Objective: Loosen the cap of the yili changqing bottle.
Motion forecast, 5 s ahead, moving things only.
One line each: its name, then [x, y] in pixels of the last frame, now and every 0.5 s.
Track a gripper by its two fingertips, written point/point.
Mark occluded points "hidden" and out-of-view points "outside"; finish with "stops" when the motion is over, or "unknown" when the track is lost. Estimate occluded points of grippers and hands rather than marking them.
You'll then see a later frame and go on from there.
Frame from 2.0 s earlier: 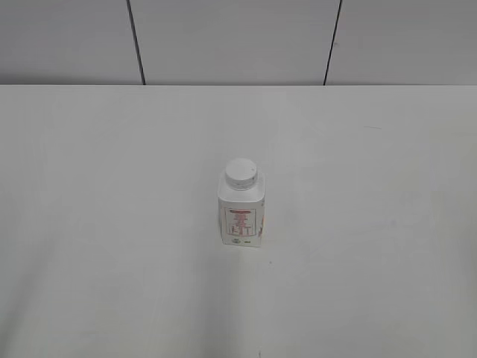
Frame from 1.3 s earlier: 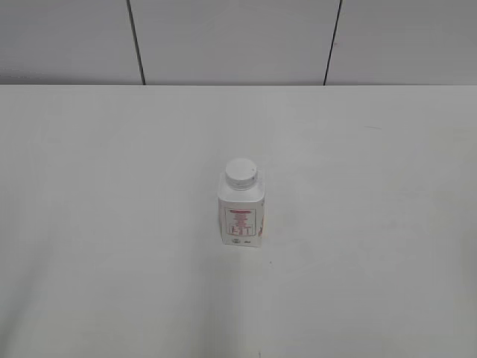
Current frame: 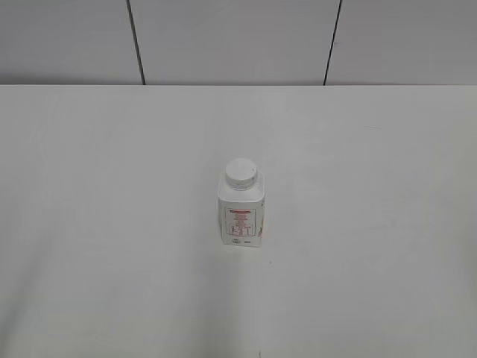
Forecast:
robot's left gripper: outside outside outside outside outside outside outside outside/[33, 74] [68, 97]/[92, 111] [129, 147]/[139, 167] [187, 193]/[194, 223]

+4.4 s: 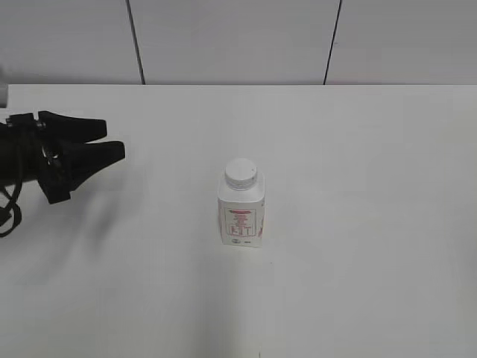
robot's left gripper: [119, 140]/[129, 159] [175, 188]/[183, 215] [217, 191]/[223, 223] [244, 201]/[249, 234] [248, 209]/[252, 236] stops
robot's right gripper: outside outside outside outside outside outside outside outside outside outside [439, 132]/[470, 119]

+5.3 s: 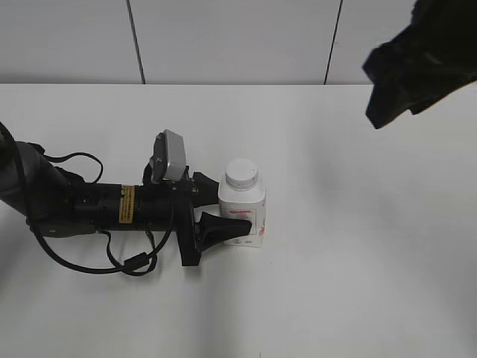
robot's right gripper: [366, 121]/[397, 109] [260, 120]/[290, 113] [231, 156]/[260, 148] [213, 159]/[240, 148] [214, 161]/[250, 146] [213, 167]/[250, 154] [220, 181]/[257, 166] [220, 187]/[256, 172] [217, 184]/[249, 172] [222, 184]/[248, 173] [229, 189]/[241, 168]

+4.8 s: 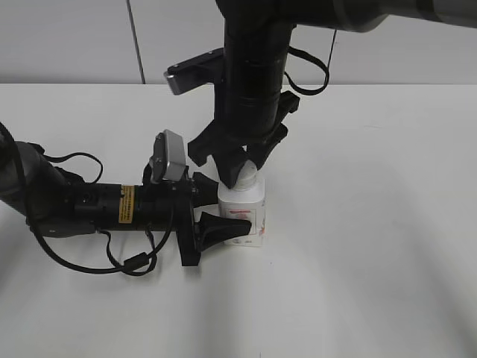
robot's right gripper: [224, 186]/[246, 171] [235, 189]/[238, 165] [236, 188]/[237, 164] [229, 183]/[235, 149] [222, 165]/[263, 153] [221, 165]/[262, 155] [220, 175]/[262, 164] [220, 176]/[261, 165] [222, 181]/[257, 172] [221, 175]/[249, 166] [225, 182]/[238, 161]

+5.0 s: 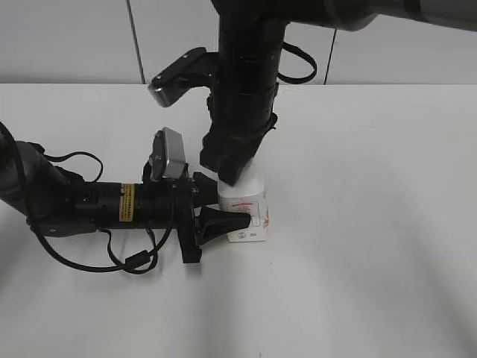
white bottle cap: [241, 166] [239, 167] [238, 168] [238, 169] [238, 169] [238, 168] [239, 168] [239, 168] [239, 167] [239, 167] [241, 149]
robot's right gripper: [225, 182]/[238, 161] [229, 184]/[233, 160] [229, 185]/[234, 156] [220, 171]/[238, 140] [204, 145]/[250, 138] [212, 173]/[256, 165] [219, 176]/[249, 170] [221, 180]/[245, 167] [229, 184]/[234, 161] [231, 185]/[231, 161] [232, 172]/[231, 148]

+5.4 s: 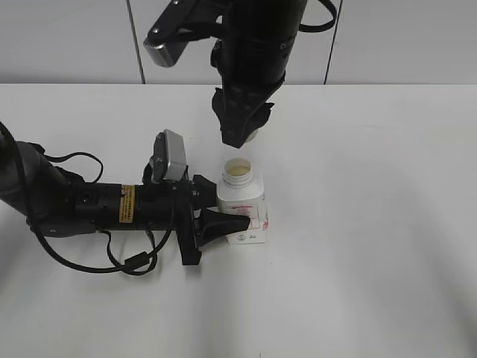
white bottle cap: [243, 128] [243, 104] [295, 83] [361, 117] [403, 164] [374, 185] [362, 187] [356, 190] stops
robot's right gripper: [229, 142]/[237, 118] [219, 111]/[251, 105] [270, 90]/[300, 86] [368, 106]/[396, 103] [380, 180]/[408, 178] [353, 181]/[378, 180] [346, 185]/[370, 185] [340, 185]/[376, 185] [352, 164]/[389, 163] [381, 127]/[423, 125] [400, 120]/[445, 118]

